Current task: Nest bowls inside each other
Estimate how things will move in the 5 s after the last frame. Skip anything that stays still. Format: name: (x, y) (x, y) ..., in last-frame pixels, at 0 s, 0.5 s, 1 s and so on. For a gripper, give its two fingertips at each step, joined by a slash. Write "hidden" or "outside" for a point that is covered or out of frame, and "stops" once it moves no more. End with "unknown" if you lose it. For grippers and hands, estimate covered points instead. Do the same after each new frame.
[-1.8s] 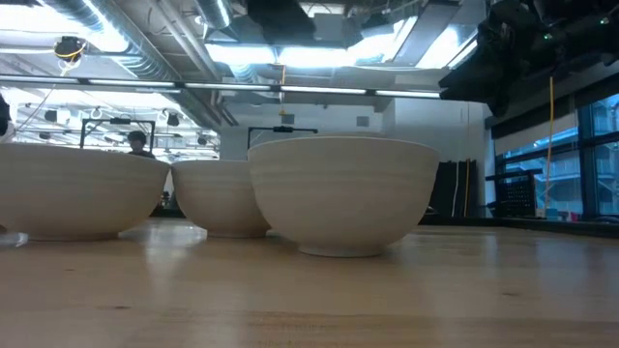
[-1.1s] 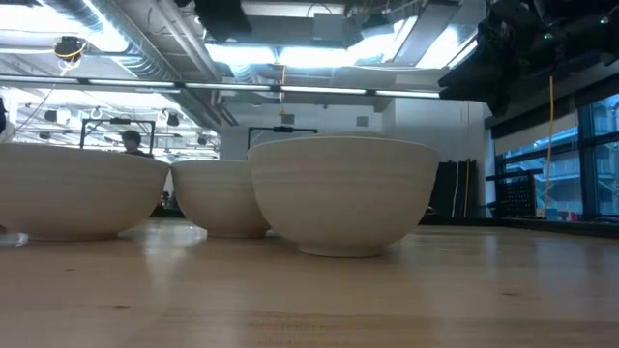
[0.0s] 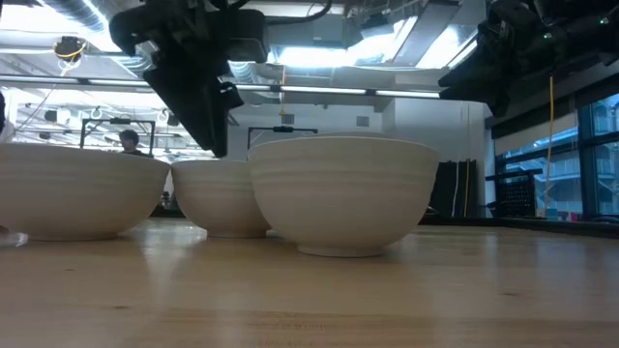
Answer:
beige bowl: (238, 198) (238, 198) (235, 186) (232, 173) (228, 160) (262, 90) (312, 88) (330, 122) (334, 144) (334, 150) (334, 150)
beige bowl: (68, 191) (68, 191) (61, 191) (54, 191) (47, 191) stops
robot's left gripper: (221, 157)/(208, 150) (215, 174)/(201, 169) (213, 184)/(205, 183) (213, 184)/(213, 184) (220, 140)/(220, 140) (262, 64)/(262, 64) (321, 57)/(321, 57) (337, 107)/(337, 107) (337, 129)/(337, 129) (337, 127)/(337, 123) (331, 60)/(330, 51)

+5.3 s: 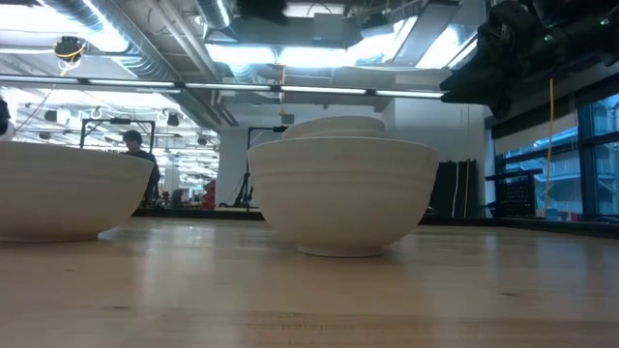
beige bowl: (47, 191) (47, 191) (47, 191) (46, 191) (39, 191) (41, 191) (58, 190) (137, 139) (256, 54) (302, 74) (330, 120)
robot's left gripper: (289, 23)/(287, 10) (192, 64)/(182, 46) (140, 120)/(132, 105) (141, 129)/(128, 118) (131, 182)/(109, 181) (136, 181)/(120, 180) (129, 181)/(125, 181) (163, 172)/(163, 172) (261, 56)/(261, 56) (302, 60)/(302, 60) (320, 118)/(320, 118)

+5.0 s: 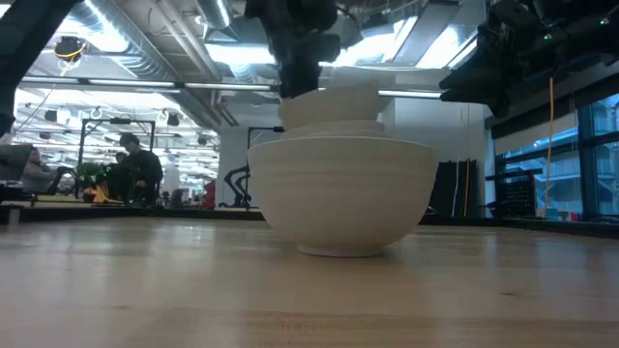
beige bowl: (334, 152) (329, 150) (323, 149) stops
beige bowl: (330, 120) (326, 130) (321, 136) stops
stack of green and beige bowls: (335, 182) (330, 181) (324, 180) stops
robot's left gripper: (320, 118)/(320, 118) (317, 129)/(318, 129) (308, 143)/(309, 142) (309, 143)/(311, 140) (330, 91)/(333, 86) (321, 4)/outside outside (288, 24)/(283, 8) (237, 42)/(234, 26) (251, 65)/(251, 47) (270, 113)/(279, 95)
robot's right gripper: (444, 83)/(444, 94) (444, 84)/(444, 94) (444, 84)/(445, 95) (444, 84)/(444, 95) (444, 85)/(445, 95) (444, 74)/(443, 86) (444, 74)/(443, 86) (444, 74)/(443, 86) (446, 67)/(444, 80) (450, 60)/(446, 74) (445, 70)/(442, 83)

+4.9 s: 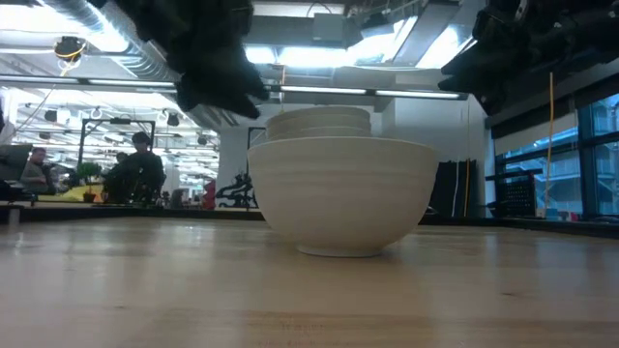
beige bowl: (342, 194) (342, 194) (342, 194) (337, 194) (328, 194) (301, 192) (262, 189) (271, 73) (287, 66) (301, 93) (314, 121)
robot's left gripper: (257, 116)/(264, 99) (276, 146)/(287, 136) (271, 155)/(281, 148) (266, 163)/(275, 156) (262, 182)/(270, 175) (264, 181)/(265, 180) (256, 182)/(256, 182) (268, 104)/(268, 104) (278, 44)/(278, 44) (292, 85)/(292, 85) (303, 131)/(303, 131)

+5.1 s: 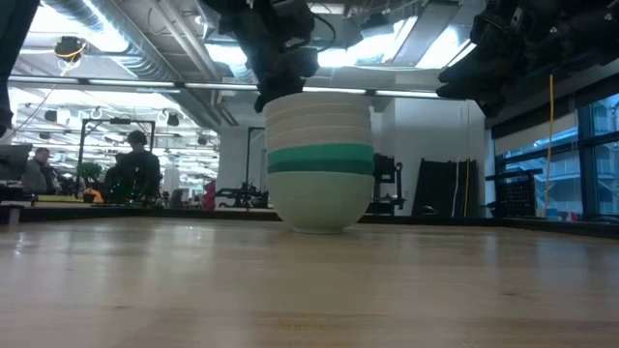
robot's left gripper: (305, 133)/(305, 133) (308, 133)/(311, 130) (316, 99)/(322, 92) (277, 3)/outside (223, 31)/(226, 23) (191, 77)/(195, 70) (181, 93)/(185, 86) (179, 99)/(184, 92) (175, 104)/(181, 98) stops
robot's right gripper: (443, 75)/(441, 88) (444, 77)/(441, 89) (444, 77)/(441, 89) (436, 77)/(437, 86) (444, 68)/(447, 75) (453, 87)/(457, 93) (461, 91)/(465, 97) (462, 95)/(465, 101) stops

